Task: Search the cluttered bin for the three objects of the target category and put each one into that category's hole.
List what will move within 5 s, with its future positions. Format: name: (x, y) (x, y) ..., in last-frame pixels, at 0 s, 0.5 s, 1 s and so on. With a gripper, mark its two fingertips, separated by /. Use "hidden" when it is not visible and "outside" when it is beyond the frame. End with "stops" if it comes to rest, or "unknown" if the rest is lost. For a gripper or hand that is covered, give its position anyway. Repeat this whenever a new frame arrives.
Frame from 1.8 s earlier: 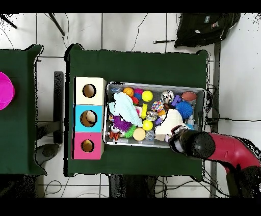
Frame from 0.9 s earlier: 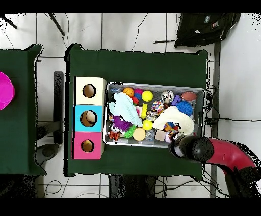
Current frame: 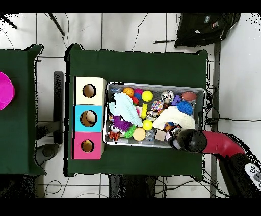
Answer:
cream cloth: (175, 118) (175, 117) (175, 117) (174, 116) (173, 109) (173, 105) (172, 104) (168, 100) (152, 91) (150, 88) (151, 88)
blue spiky ball: (185, 109) (185, 108) (185, 108) (185, 108) (186, 106) hidden hidden hidden hidden hidden (169, 98)
yellow ball: (147, 96) (147, 96) (147, 96) (147, 96) (147, 96) (147, 96) (147, 96) (146, 97) (142, 101) hidden hidden
polka-dot cube: (157, 106) (157, 106) (157, 106) (157, 105) (156, 103) (155, 102) (155, 101) (154, 101) (153, 104) hidden hidden
shiny silver ball: (167, 97) (167, 97) (167, 97) (167, 97) (166, 96) (165, 95) (164, 95) (158, 94) hidden hidden (135, 92)
long orange toy brick: hidden hidden hidden (187, 139) (183, 136) (182, 135) (182, 135) (182, 135) (180, 133) stops
long orange toy brick: (165, 121) (165, 121) (165, 121) (165, 121) (165, 121) (165, 121) (165, 121) (165, 121) (167, 117) (168, 117) hidden
gripper: (173, 133)/(177, 139) (174, 130)/(179, 136) (175, 130)/(179, 136) (173, 126)/(177, 132) (170, 112)/(174, 118) (169, 107)/(173, 113) (168, 107)/(172, 113) (166, 104)/(170, 110) (153, 92)/(157, 98) (146, 91)/(148, 98) (146, 91)/(149, 98)

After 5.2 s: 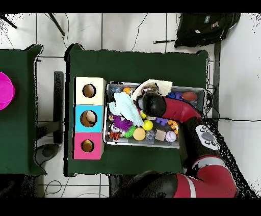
cream cloth: (152, 88) (152, 90) (149, 93) (144, 97) stops
polka-dot cube: hidden (152, 97) (155, 99) (156, 101) stops
shiny silver ball: (135, 92) (135, 92) (133, 93) (131, 96) (132, 94) stops
metal can: (152, 114) hidden hidden hidden (153, 114) (154, 115) (161, 118) (163, 117) (164, 118) stops
purple toy brick: (162, 121) hidden hidden hidden hidden hidden hidden (164, 127) stops
long orange toy brick: (178, 131) (179, 134) hidden hidden hidden hidden hidden (186, 139) stops
long orange toy brick: hidden hidden hidden (166, 114) (166, 114) (167, 114) (170, 116) (172, 117) stops
gripper: (147, 91)/(150, 98) (147, 92)/(149, 99) (145, 98)/(147, 105) (139, 109)/(142, 116) (141, 112)/(143, 119) (152, 118)/(153, 126) (164, 118)/(165, 126) (167, 116)/(168, 123) (168, 117)/(169, 124) (169, 118)/(171, 126) (168, 115)/(170, 124)

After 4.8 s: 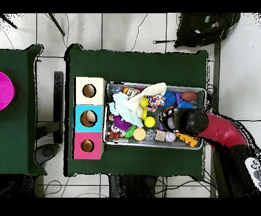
metal can: (164, 119) hidden (163, 118) (163, 118) (163, 118) (163, 118) (159, 115) (159, 116) (159, 116) hidden hidden
gripper: (169, 117)/(172, 125) (165, 116)/(168, 125) (167, 119)/(169, 126) (169, 118)/(170, 126) (168, 118)/(170, 126) (168, 118)/(170, 126) (168, 122)/(168, 122) (168, 122)/(168, 122) (166, 123)/(166, 123) (155, 118)/(155, 118) (143, 114)/(143, 114)

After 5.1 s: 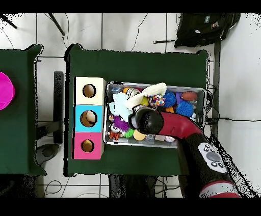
cream cloth: (144, 97) (144, 95) (144, 93) (144, 93) (143, 92) (145, 92) (148, 93) (150, 97) stops
shiny silver ball: (133, 94) (133, 94) (133, 93) (133, 93) hidden hidden hidden (140, 92) stops
gripper: (140, 114)/(140, 114) (135, 112)/(135, 112) (131, 108)/(131, 108) (130, 104)/(130, 104) (131, 98)/(134, 105) (133, 98)/(136, 105) (148, 102)/(151, 109) (163, 111)/(166, 118) (171, 118)/(174, 125) (174, 120)/(178, 127) (168, 119)/(171, 126)

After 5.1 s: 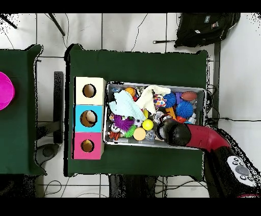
cream cloth: (150, 98) (150, 98) (150, 98) (150, 98) (150, 98) (150, 98) (150, 98) (153, 96) (155, 94) stops
light blue cloth: (126, 106) (126, 106) (126, 105) (126, 105) (127, 106) (127, 106) (127, 106) (131, 105) (137, 104) (140, 105) (142, 109)
purple spiky ball: (123, 122) (123, 122) (122, 122) (123, 122) (124, 122) (126, 123) (126, 123) (136, 123) (149, 121) (157, 120) (161, 118)
blue spiky ball with eyes: (185, 109) (185, 109) (185, 109) (185, 109) (185, 109) (185, 109) (185, 109) (185, 109) (187, 109) (188, 108) (190, 107)
polka-dot cube: (160, 101) (160, 101) (160, 101) (160, 101) (160, 101) (160, 101) (160, 101) (161, 100) (163, 98) stops
metal can: (159, 117) (159, 117) (159, 117) (159, 117) (159, 117) (159, 117) (159, 117) (162, 117) (166, 118) (169, 119) (172, 119)
long orange toy brick: (172, 117) (172, 117) (172, 117) (172, 117) (172, 117) (172, 117) (172, 117) (172, 117) (174, 117) (176, 116) (178, 115)
gripper: (165, 119)/(168, 126) (149, 118)/(153, 125) (139, 115)/(142, 122) (120, 116)/(124, 123) (110, 116)/(114, 123) (114, 114)/(117, 121) (114, 113)/(117, 119) (122, 112)/(125, 119) (139, 115)/(142, 121) (141, 116)/(145, 122) (147, 121)/(152, 126)

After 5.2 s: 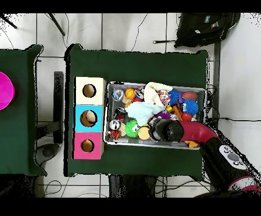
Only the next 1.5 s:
purple spiky ball: (163, 117) (166, 116) (169, 115) (170, 115)
gripper: (151, 122)/(156, 127) (162, 123)/(168, 126) (165, 124)/(171, 127) (166, 124)/(172, 127)

